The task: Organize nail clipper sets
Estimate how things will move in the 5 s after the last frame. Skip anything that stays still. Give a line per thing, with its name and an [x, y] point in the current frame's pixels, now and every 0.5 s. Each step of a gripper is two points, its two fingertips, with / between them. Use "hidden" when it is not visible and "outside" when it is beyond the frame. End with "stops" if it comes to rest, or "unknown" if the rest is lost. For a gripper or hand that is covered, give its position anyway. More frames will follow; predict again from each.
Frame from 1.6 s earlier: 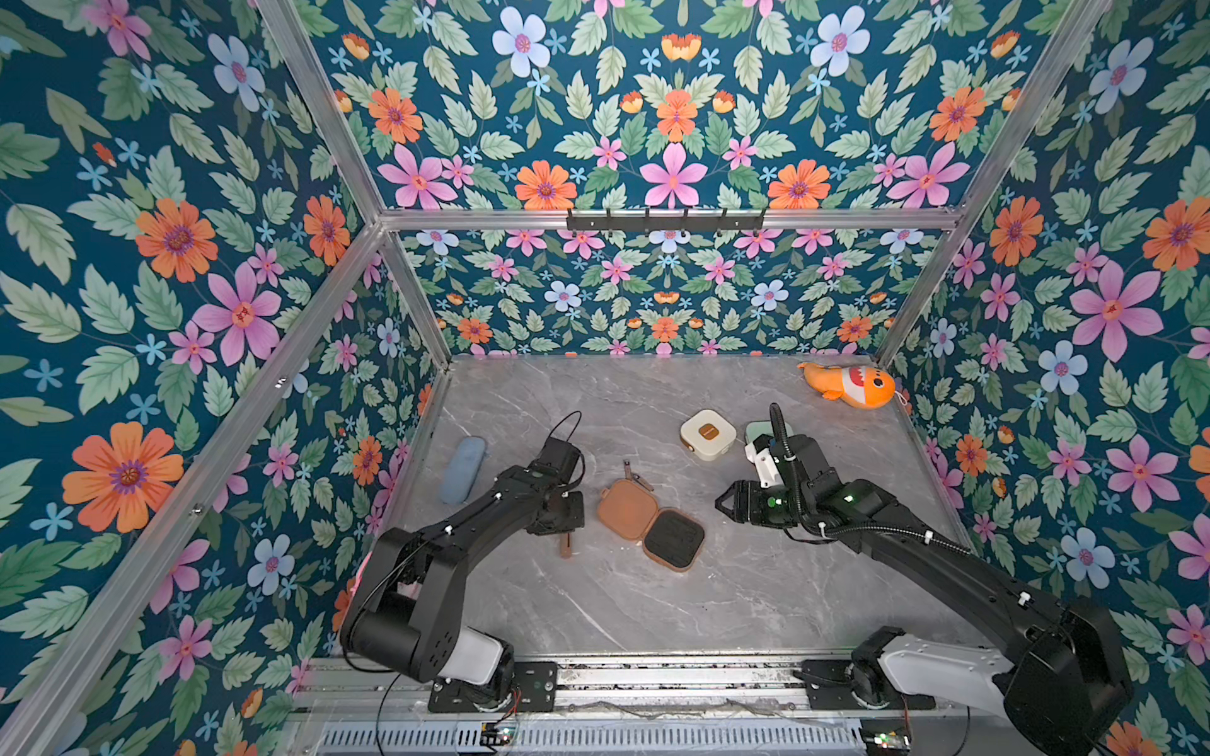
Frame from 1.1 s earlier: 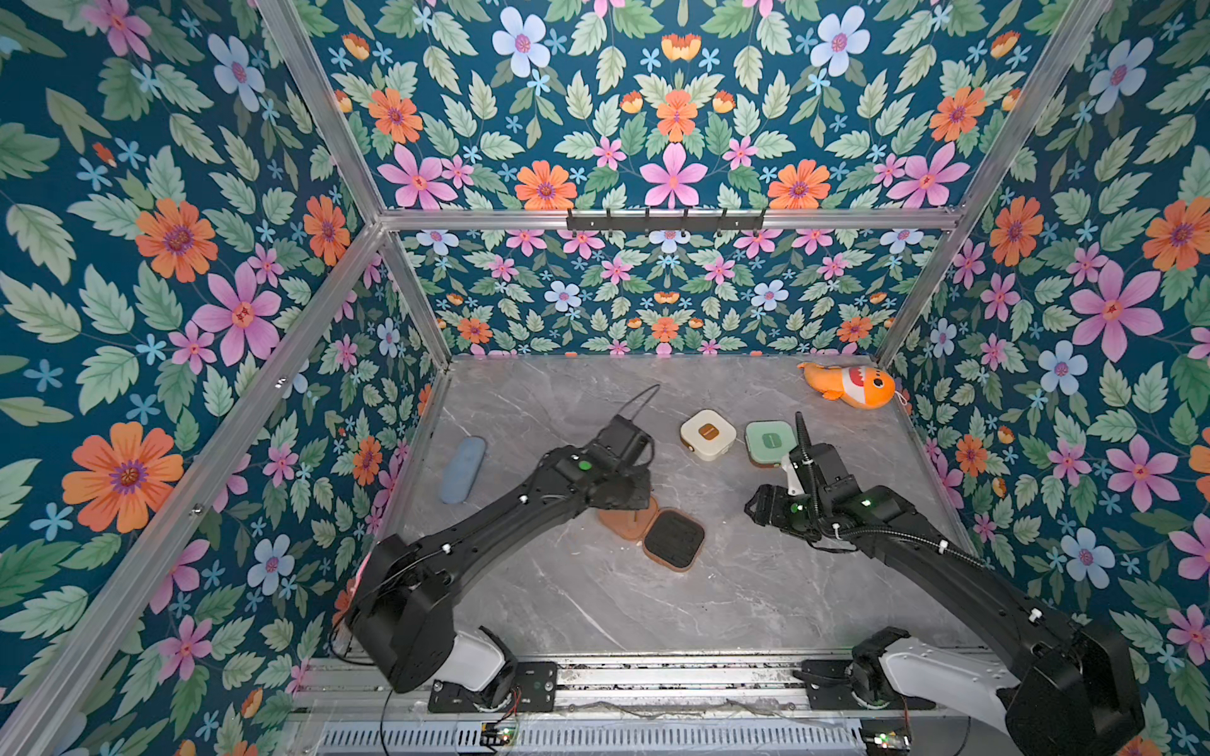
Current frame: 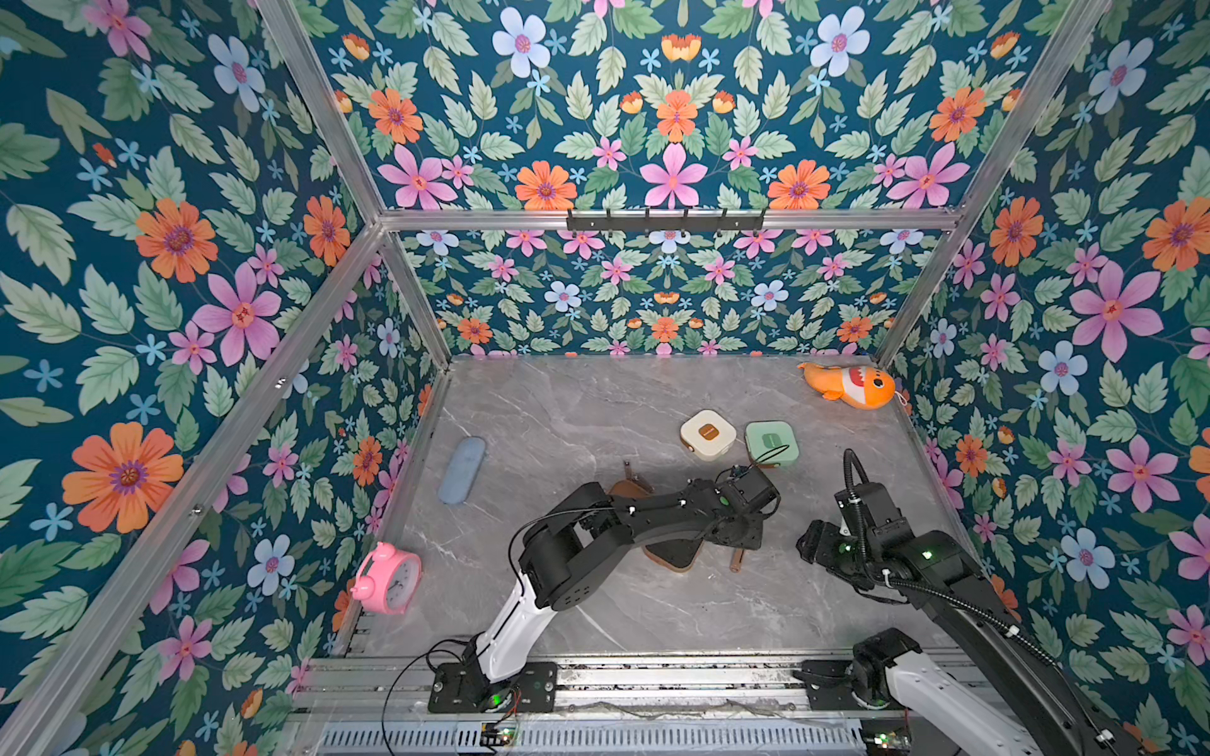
large brown nail clipper: [739, 552] [739, 552] [739, 552] [739, 552] [739, 552] [729, 546] [700, 540] [675, 537] stops
robot's left gripper: [734, 534]/[753, 537] [684, 524]/[708, 526] [621, 539]/[652, 533] [621, 524]/[651, 518] [622, 505]/[652, 500] [641, 485]/[668, 482] [636, 492]/[660, 486] stops
robot's right gripper: [797, 545]/[829, 561] [763, 548]/[794, 559] [734, 541]/[765, 550] [727, 541]/[756, 549] [729, 542]/[748, 546] [727, 540]/[734, 541] [691, 525]/[699, 524] [666, 524]/[672, 522] [667, 539]/[673, 536] [668, 537]/[674, 534] [668, 530]/[674, 527]

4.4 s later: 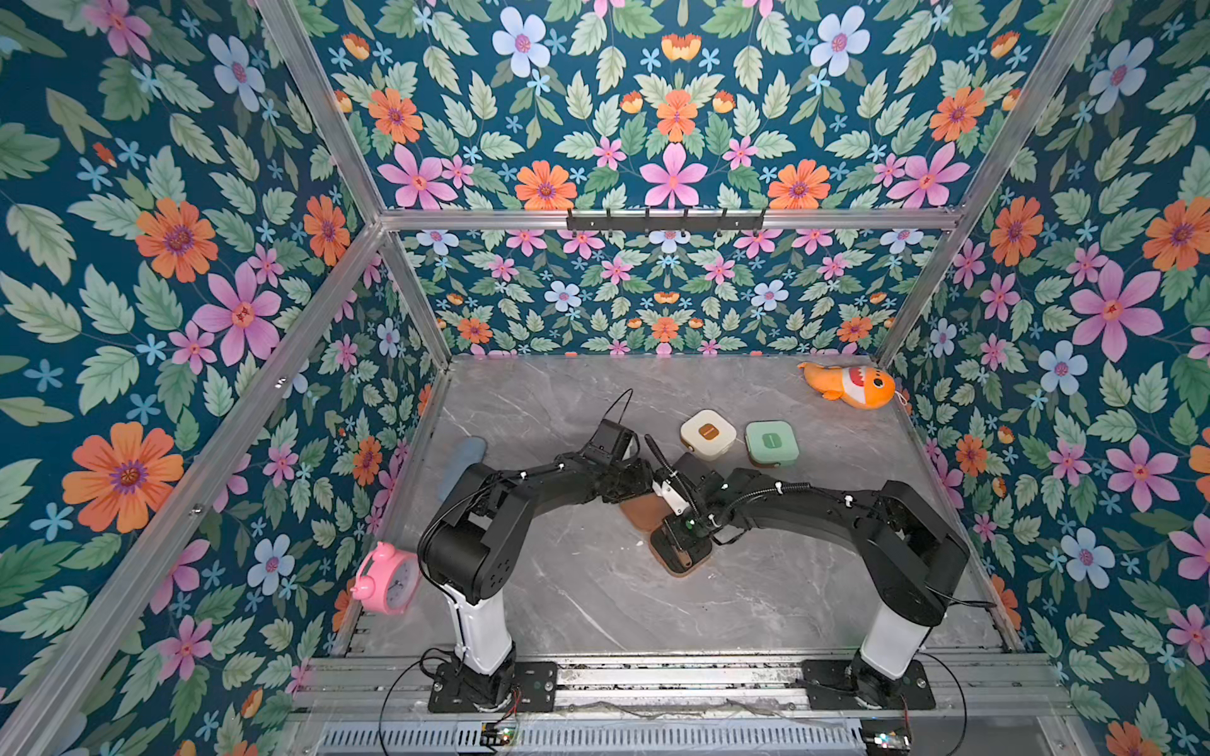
robot's left gripper: [635, 489]/[656, 483] [636, 488]/[657, 481] [637, 488]/[658, 482] [640, 490]/[660, 484] [640, 492]/[659, 485] [637, 493]/[656, 486] [626, 496]/[647, 488] [611, 494]/[634, 486] [587, 509]/[611, 499] [576, 517]/[599, 506] [573, 533]/[596, 521]
robot's right gripper: [669, 540]/[675, 536] [668, 530]/[674, 526] [672, 539]/[678, 536] [671, 548]/[678, 545] [673, 552]/[679, 549] [672, 554]/[679, 552] [667, 555]/[684, 550] [666, 545]/[686, 539] [677, 560]/[683, 558] [661, 512]/[682, 507] [642, 473]/[663, 467]

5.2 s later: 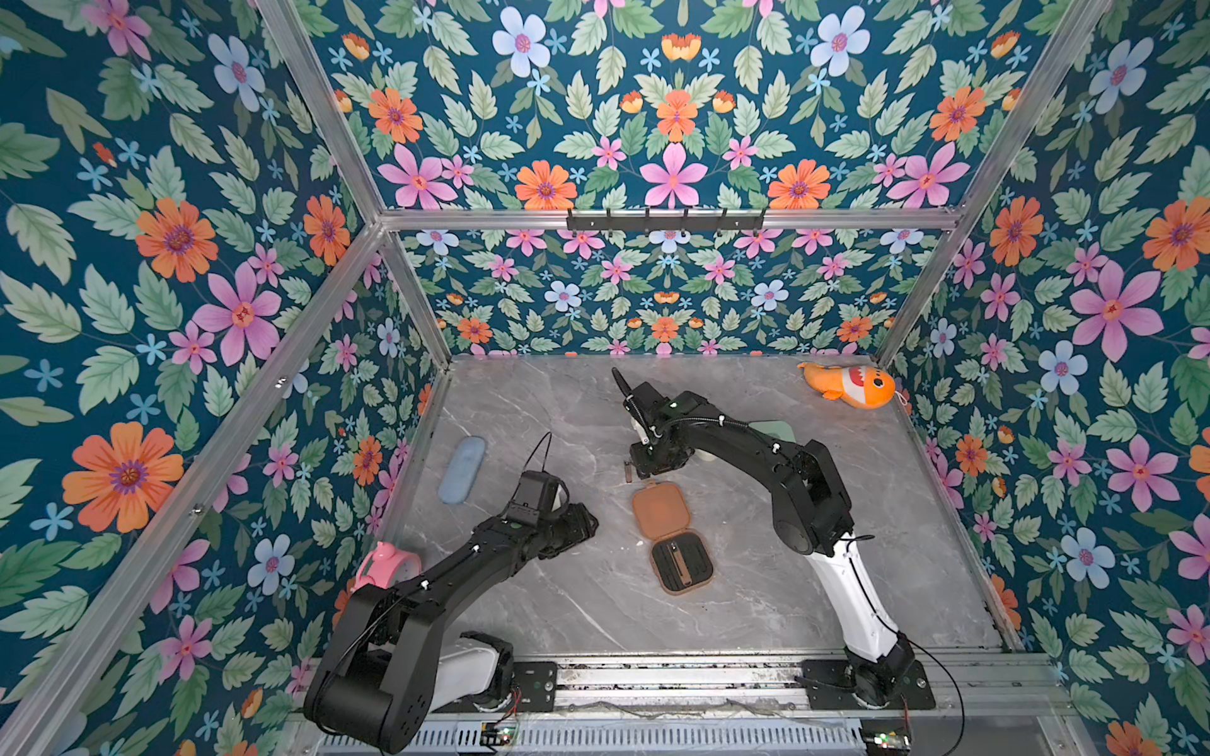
large brown nail clipper: [681, 563] [681, 563] [681, 563] [681, 563] [681, 563] [681, 563] [681, 564] [681, 566] [683, 567] [663, 573] [605, 598]
thin metal manicure tool: [641, 469] [641, 469] [647, 469] [688, 484] [713, 493] hidden hidden hidden hidden hidden [701, 556]
robot's left gripper: [574, 536]/[597, 524] [574, 537]/[597, 525] [573, 539]/[596, 527] [581, 520]/[603, 509] [629, 492]/[651, 484] [643, 503]/[663, 495] [640, 509]/[660, 502] stops
robot's right gripper: [640, 473]/[660, 466] [638, 470]/[654, 465] [641, 461]/[648, 459] [690, 479]/[695, 478] [702, 507]/[707, 505] [689, 541]/[695, 539] [685, 554]/[690, 552] [688, 561]/[693, 559] [688, 565]/[694, 563] [682, 560]/[701, 555] [690, 547]/[705, 543]

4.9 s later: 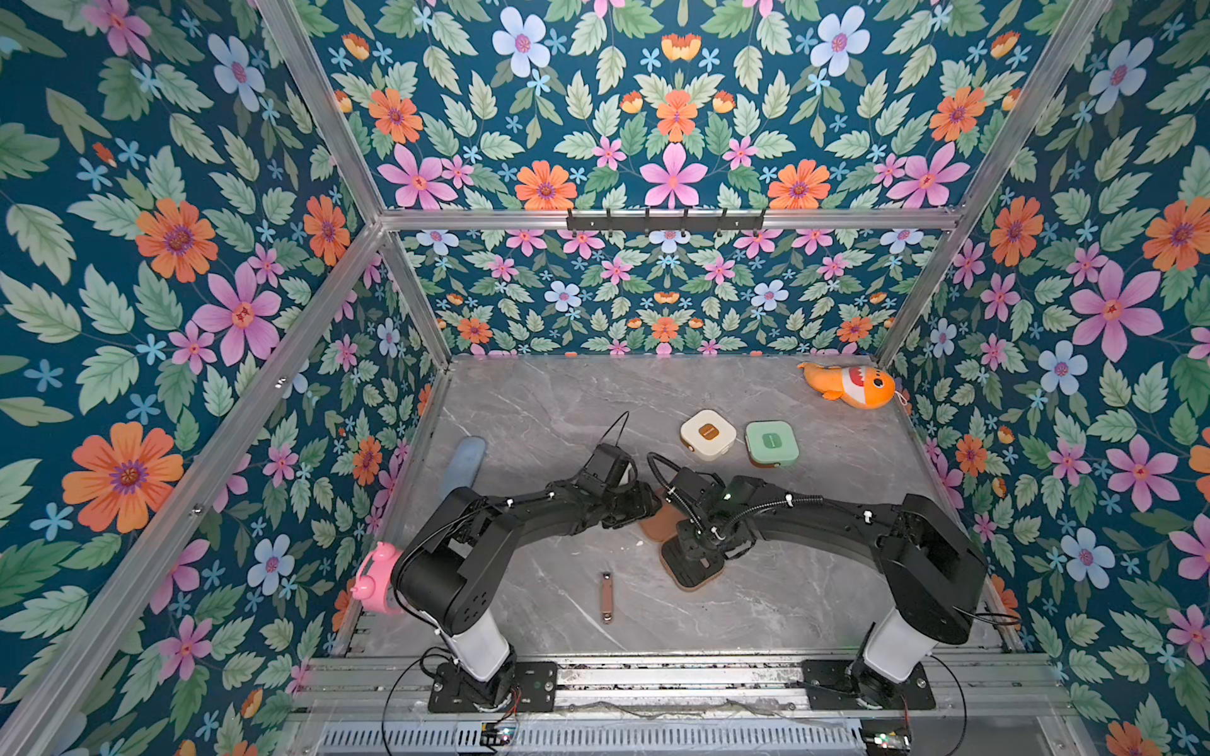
large brown nail clipper: [607, 597] [599, 599] [599, 599] [599, 599] [599, 600] [603, 600] [622, 583] [641, 530] [660, 476] stops
robot's left gripper: [640, 513]/[660, 505] [640, 512]/[660, 505] [641, 490]/[662, 483] [571, 514]/[597, 502] [584, 580]/[614, 575] [598, 587]/[613, 585] [621, 553]/[629, 552] [652, 449]/[655, 447] [662, 444]/[662, 443] stops
robot's right gripper: [688, 547]/[706, 543] [694, 545]/[700, 544] [691, 548]/[700, 546] [634, 559]/[660, 548] [665, 557]/[697, 548] [672, 549]/[703, 543] [683, 527]/[712, 524] [678, 483]/[696, 485] [666, 473]/[676, 475] [657, 470]/[665, 472] [651, 464]/[656, 466]

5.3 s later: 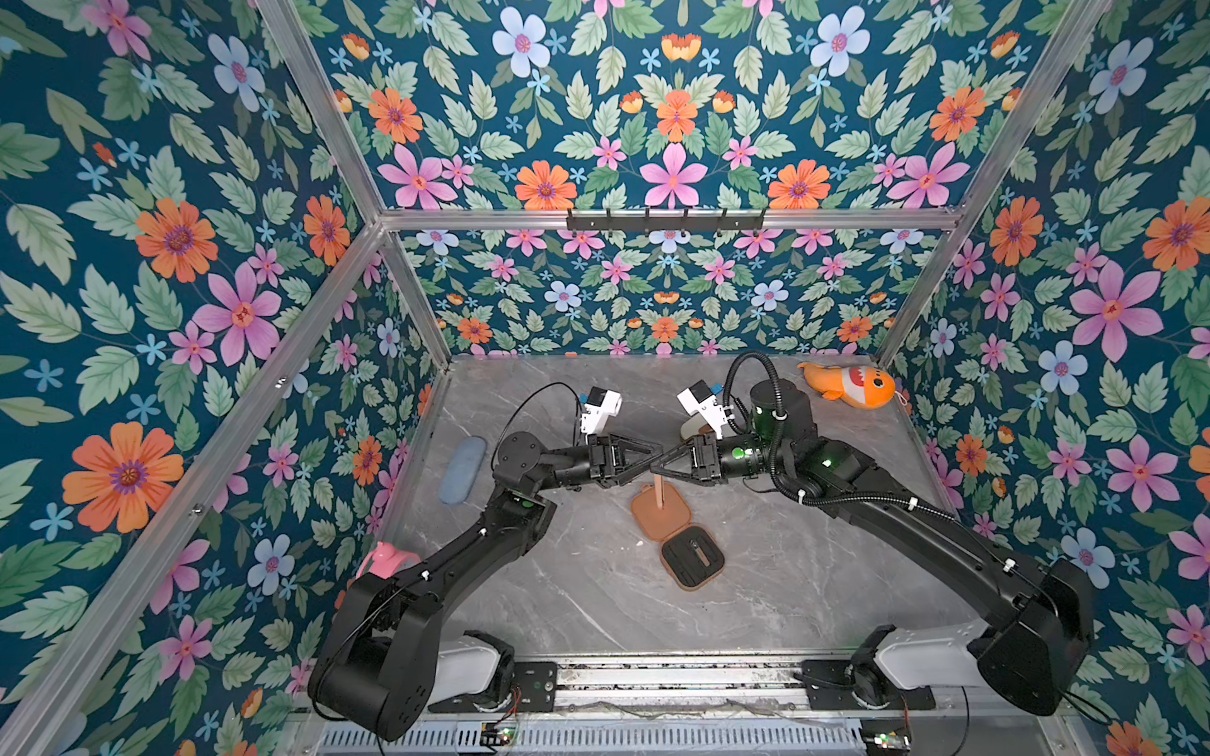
large brown nail clipper: [658, 482] [696, 518] [703, 548] [695, 548] stops
robot's left gripper: [662, 453]/[661, 447] [622, 473]/[637, 461] [644, 490]/[659, 481] [648, 492]/[662, 484] [647, 496]/[661, 488] stops
robot's right gripper: [651, 465]/[653, 466] [688, 501]/[693, 501] [699, 532]/[705, 530] [682, 531]/[689, 529] [675, 540]/[681, 537] [679, 541]/[685, 538] [684, 546]/[690, 543] [686, 553]/[692, 550] [681, 554]/[687, 550] [678, 552]/[690, 545] [677, 541]/[685, 536]

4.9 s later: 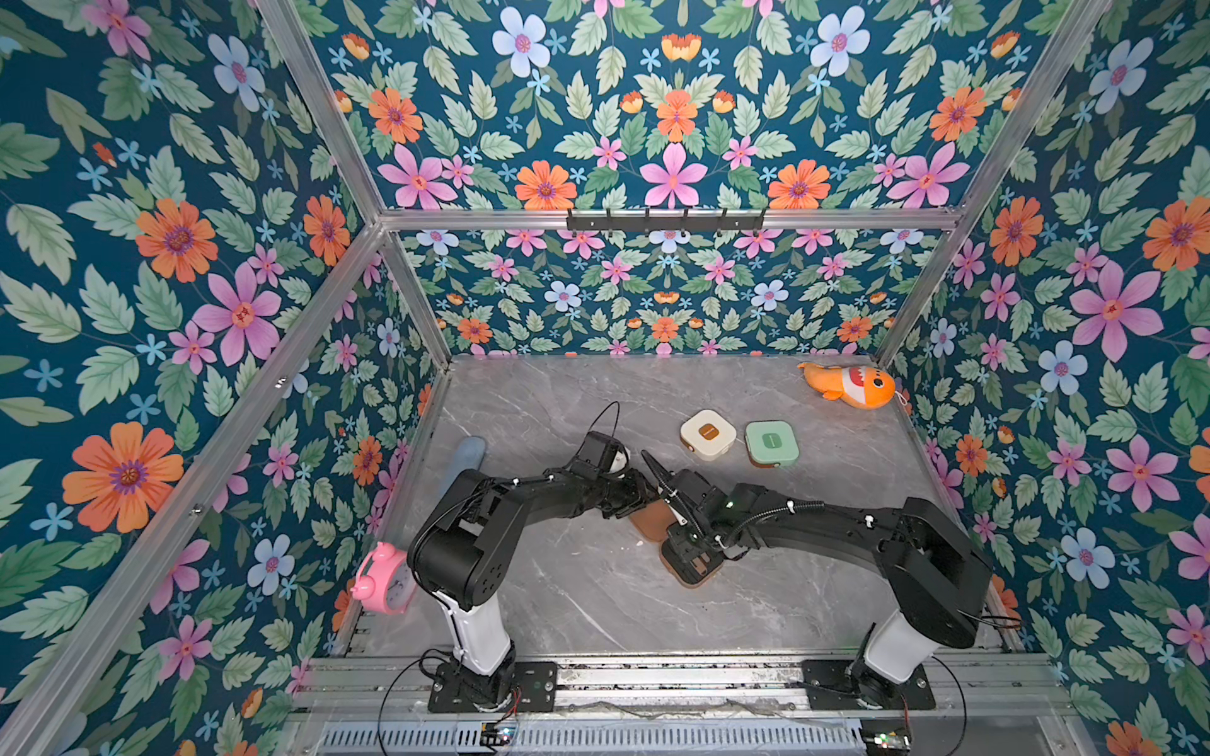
small metal nail clipper: hidden hidden [628, 471] [628, 471] [628, 471] [628, 471] [619, 476] [608, 502] [615, 543] [620, 571] [620, 571]
robot's left gripper: [646, 503]/[659, 496] [647, 501]/[660, 493] [645, 465]/[662, 457] [608, 462]/[630, 459] [619, 462]/[636, 462] [625, 461]/[633, 461] [623, 464]/[626, 464] [599, 496]/[602, 496] [607, 549]/[611, 549] [614, 540]/[632, 537] [550, 495]/[572, 486]
robot's right gripper: [674, 544]/[689, 535] [681, 551]/[684, 549] [677, 549]/[682, 546] [669, 518]/[689, 508] [686, 526]/[706, 517] [689, 527]/[710, 518] [689, 527]/[710, 518] [688, 527]/[709, 519] [681, 525]/[702, 516] [682, 526]/[703, 519] [637, 553]/[663, 547]

